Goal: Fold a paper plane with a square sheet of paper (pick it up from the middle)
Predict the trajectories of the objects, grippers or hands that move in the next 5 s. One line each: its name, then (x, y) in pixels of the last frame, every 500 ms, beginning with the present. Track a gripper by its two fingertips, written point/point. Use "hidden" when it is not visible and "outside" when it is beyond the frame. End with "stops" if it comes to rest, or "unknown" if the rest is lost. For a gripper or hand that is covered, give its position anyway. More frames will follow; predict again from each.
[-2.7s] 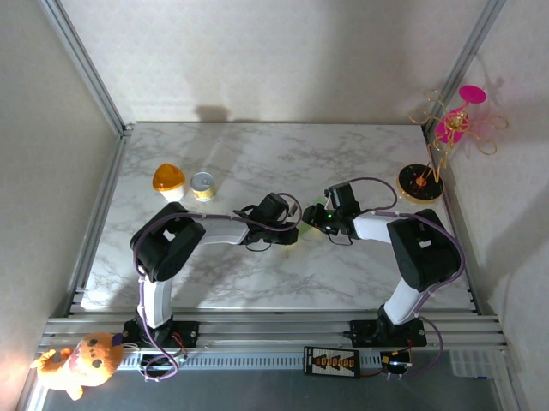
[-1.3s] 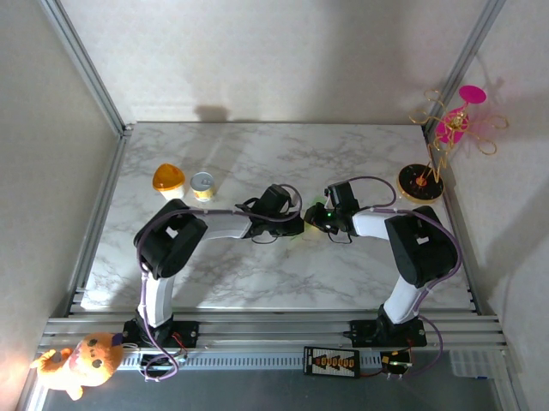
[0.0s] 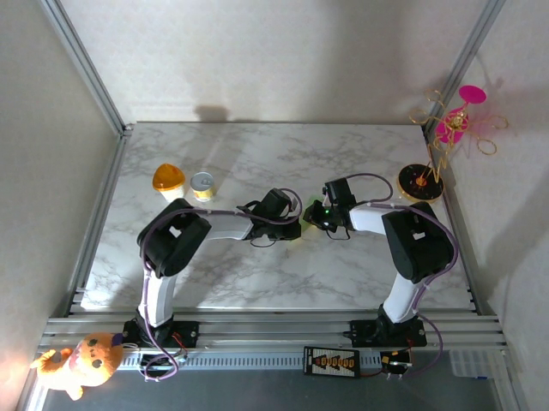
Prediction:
robot's left gripper: (299, 234)/(299, 234) (295, 239)/(295, 239) (293, 242)/(293, 242) (285, 248)/(285, 248) (285, 229)/(285, 229) (287, 235)/(287, 235) (287, 236)/(287, 236) (287, 235)/(287, 235) (293, 228)/(293, 228) stops
robot's right gripper: (306, 219)/(309, 221) (306, 219)/(309, 221) (306, 219)/(309, 221) (305, 218)/(308, 220) (292, 223)/(296, 225) (292, 223)/(295, 225) (296, 216)/(299, 218) (300, 217)/(303, 218) (300, 217)/(302, 218) (308, 214)/(309, 215) (327, 201)/(328, 201)

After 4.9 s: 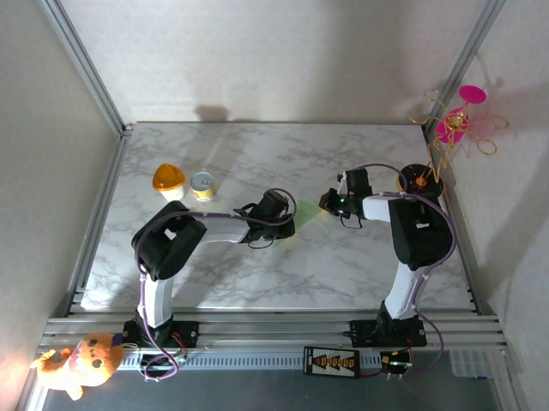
robot's left gripper: (291, 230)/(291, 230) (291, 230)/(291, 230) (292, 230)/(292, 230) (295, 230)/(296, 230) (291, 236)/(291, 236) (283, 248)/(283, 248) (288, 235)/(288, 235) (293, 229)/(293, 229) (284, 240)/(284, 240) (279, 251)/(279, 251) (250, 212)/(264, 211)
robot's right gripper: (321, 204)/(322, 205) (312, 199)/(313, 200) (301, 219)/(302, 219) (301, 218)/(302, 218) (300, 218)/(301, 218) (301, 216)/(301, 216) (300, 216)/(300, 216) (298, 215)/(299, 215) (296, 215)/(297, 215) (296, 215)/(297, 215) (292, 202)/(300, 203)

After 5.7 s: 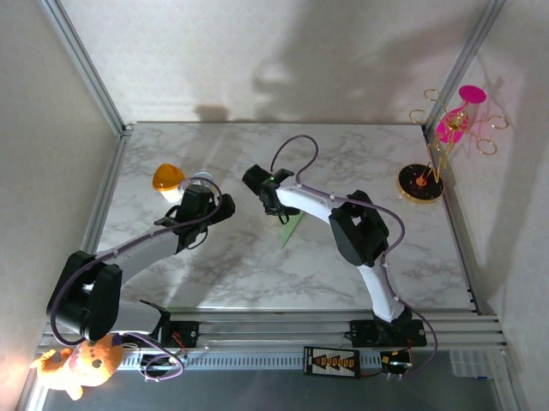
green folded paper plane: (293, 217) (293, 217) (285, 212) (261, 204) (255, 220) (257, 218) (258, 218) (261, 218) stops
robot's left gripper: (200, 212)/(226, 202) (200, 214)/(225, 203) (198, 214)/(223, 201) (195, 224)/(210, 207) (219, 227)/(225, 218) (240, 228)/(244, 221) (247, 224)/(250, 219) (251, 220)/(251, 220) (252, 217)/(252, 217) (251, 218)/(251, 218) (248, 220)/(248, 220)
robot's right gripper: (280, 207)/(294, 207) (288, 210)/(297, 210) (293, 207)/(294, 207) (261, 186)/(261, 186) (261, 212)/(261, 212) (264, 207)/(265, 208) (266, 208)/(266, 208) (267, 209)/(271, 210) (266, 208)/(274, 208) (270, 209)/(270, 209) (283, 212)/(283, 212)

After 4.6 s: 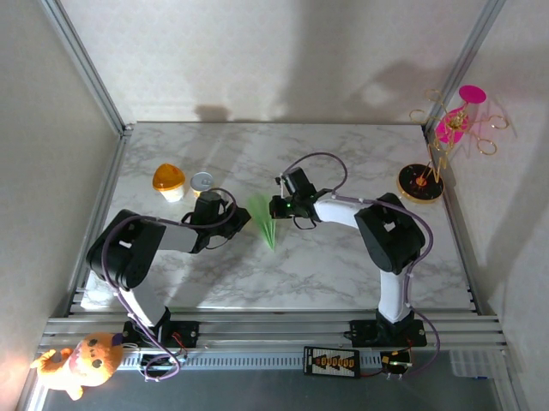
robot's left gripper: (250, 217)/(250, 217) (247, 220)/(247, 220) (247, 223)/(248, 223) (249, 221)/(249, 221) (249, 223)/(249, 222) (250, 222)/(250, 222) (251, 221)/(251, 221) (251, 221)/(251, 221) (245, 226)/(246, 225) (245, 221)/(249, 217) (253, 229)/(256, 226)
robot's right gripper: (272, 210)/(272, 210) (283, 212)/(283, 213) (279, 214)/(283, 215) (276, 210)/(284, 211) (270, 208)/(279, 209) (270, 204)/(280, 205) (268, 211)/(275, 211) (270, 212)/(271, 212) (279, 216)/(279, 216) stops

